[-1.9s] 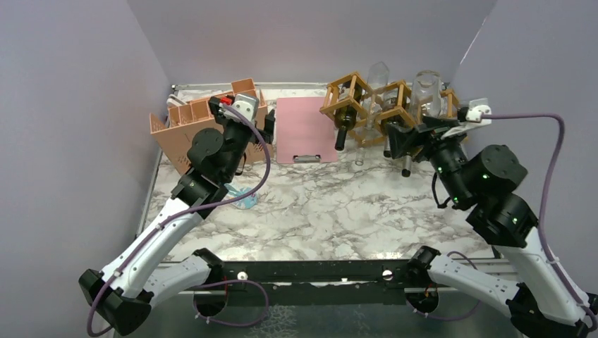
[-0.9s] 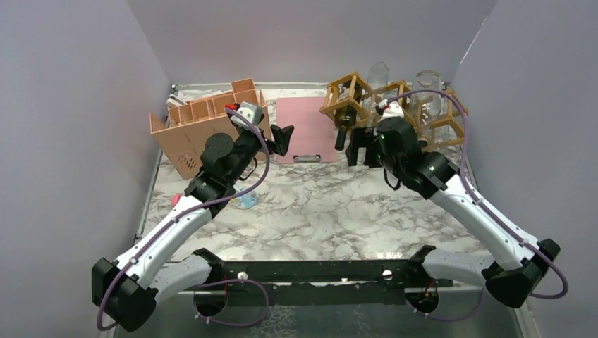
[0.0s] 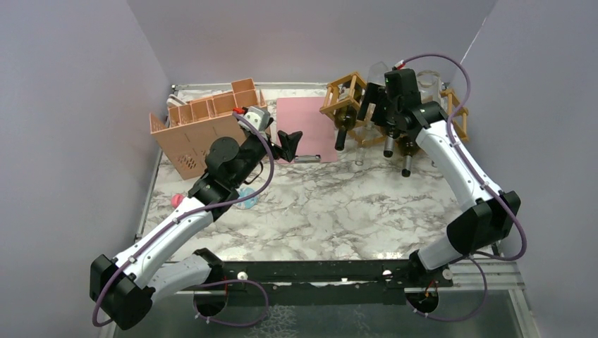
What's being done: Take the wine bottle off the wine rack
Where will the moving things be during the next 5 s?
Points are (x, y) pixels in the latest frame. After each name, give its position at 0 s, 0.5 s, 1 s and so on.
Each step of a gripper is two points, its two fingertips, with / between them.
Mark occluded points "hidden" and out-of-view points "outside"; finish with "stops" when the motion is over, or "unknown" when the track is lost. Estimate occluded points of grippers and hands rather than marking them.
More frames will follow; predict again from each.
slim clear glass bottle: (377, 85) (377, 85) (377, 85) (377, 85) (377, 85) (377, 85) (377, 84) (375, 82) (375, 88) (374, 88) (357, 106)
robot's left gripper: (274, 118)/(301, 131) (276, 118)/(302, 132) (276, 118)/(303, 132) (277, 119)/(303, 133) (276, 119)/(303, 132) (275, 119)/(302, 132) (276, 119)/(303, 132) (276, 119)/(303, 132) (277, 122)/(304, 134) (280, 124)/(306, 136) (297, 131)/(318, 151)
robot's right gripper: (359, 115)/(386, 122) (354, 115)/(380, 123) (356, 117)/(381, 126) (358, 117)/(372, 124) (356, 119)/(365, 125) (356, 117)/(365, 124) (360, 116)/(367, 122) (360, 116)/(366, 121) (364, 124)/(369, 128) (367, 125)/(372, 129) (362, 140)/(367, 142)

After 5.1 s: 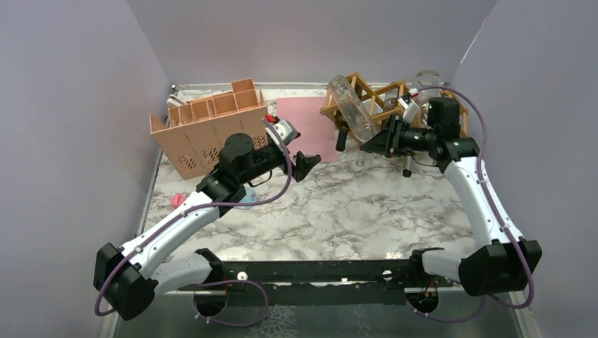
slim clear glass bottle: (353, 111) (334, 142) (327, 165) (326, 173) (324, 176) (323, 182) (305, 194) (276, 165) (261, 153) stops
robot's left gripper: (302, 134)/(320, 157) (321, 159)/(327, 194) (337, 166)/(334, 197) (345, 173)/(339, 201) (346, 177)/(340, 200) (344, 183)/(339, 201) (328, 184)/(329, 202) (278, 140)/(294, 150) (253, 136)/(271, 137) (253, 138)/(270, 139) (247, 139)/(271, 139)
robot's right gripper: (361, 148)/(365, 149) (353, 179)/(357, 180) (350, 202)/(353, 203) (348, 206)/(352, 206) (348, 207)/(352, 207) (346, 206)/(353, 205) (344, 175)/(361, 172) (364, 157)/(388, 154) (364, 156)/(389, 154) (364, 159)/(389, 157) (363, 162)/(388, 160)

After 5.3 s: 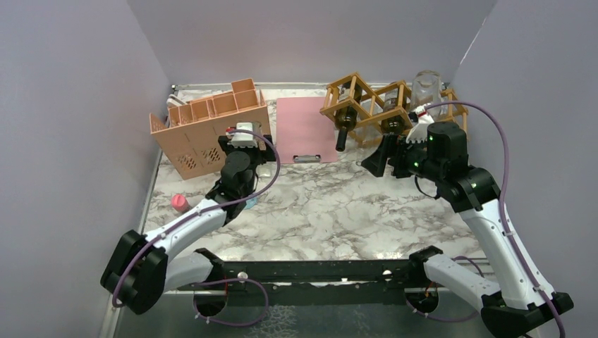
robot's left gripper: (241, 136)/(269, 136) (215, 124)/(248, 122) (269, 99)/(297, 114) (277, 118)/(302, 140) (282, 124)/(307, 149) stops
robot's right gripper: (363, 162)/(388, 161) (361, 162)/(386, 162) (368, 162)/(394, 167) (376, 141)/(405, 145) (356, 127)/(381, 131) (333, 139)/(355, 145) (355, 118)/(383, 122) (414, 123)/(443, 134) (414, 128)/(430, 135) (411, 129)/(422, 135) (411, 128)/(420, 134)

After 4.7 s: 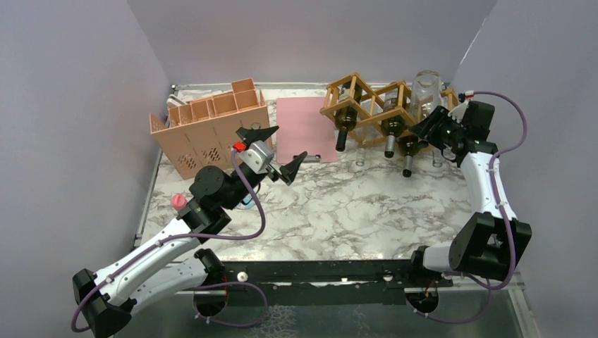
wide clear glass bottle: (426, 99) (426, 99) (426, 99) (426, 101) (426, 102) (424, 101) (418, 99) (403, 100) (369, 120) (342, 143) (329, 166)
robot's left gripper: (279, 126)/(306, 150) (280, 127)/(306, 151) (281, 127)/(308, 151) (281, 127)/(308, 151) (282, 128)/(308, 152) (282, 128)/(308, 152) (282, 128)/(308, 152) (284, 128)/(309, 153) (284, 129)/(310, 153) (301, 140)/(320, 171) (330, 173)/(334, 206)
robot's right gripper: (411, 129)/(421, 135) (411, 128)/(418, 134) (411, 129)/(416, 134) (409, 129)/(413, 134) (409, 128)/(412, 134) (408, 128)/(411, 134) (407, 127)/(409, 133) (395, 130)/(397, 135) (371, 151)/(374, 155) (354, 173)/(357, 176) (344, 193)/(348, 196)

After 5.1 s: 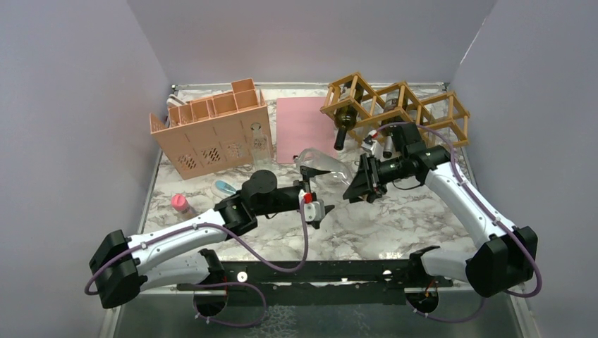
wide clear glass bottle: (326, 171) (327, 180) (326, 188) (322, 191) (320, 194) (320, 195) (318, 196) (317, 197) (313, 199) (310, 202) (309, 202)
robot's left gripper: (332, 172)/(335, 205) (338, 175)/(338, 205) (344, 178)/(345, 206) (347, 185)/(349, 208) (348, 188)/(351, 206) (348, 187)/(351, 204) (348, 186)/(352, 201) (348, 186)/(352, 201) (340, 184)/(345, 196) (329, 184)/(335, 195) (316, 182)/(331, 203)
robot's right gripper: (344, 197)/(349, 200) (344, 205)/(350, 208) (344, 208)/(350, 211) (341, 207)/(348, 211) (341, 205)/(348, 207) (341, 203)/(349, 205) (341, 201)/(349, 202) (340, 200)/(349, 201) (332, 196)/(342, 196) (312, 180)/(326, 179) (341, 161)/(365, 154)

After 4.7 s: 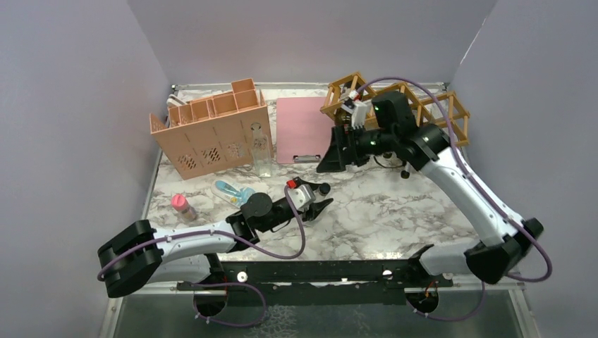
wide clear glass bottle: (308, 203) (309, 201) (309, 201) (305, 195) (293, 176) (286, 168) stops
robot's left gripper: (326, 185)/(334, 199) (311, 177)/(329, 197) (311, 176)/(322, 185) (309, 175)/(317, 182) (299, 153)/(308, 159) (289, 140)/(298, 144) (276, 132)/(300, 141) (274, 108)/(305, 122) (295, 124)/(319, 147) (301, 145)/(323, 173) (298, 143)/(321, 170)
robot's right gripper: (317, 170)/(335, 164) (352, 165)/(378, 159) (358, 167)/(385, 162) (360, 170)/(386, 167) (363, 171)/(389, 168) (368, 174)/(394, 171) (366, 174)/(393, 171) (365, 176)/(391, 174) (364, 173)/(392, 174) (374, 149)/(406, 151) (376, 140)/(402, 148)

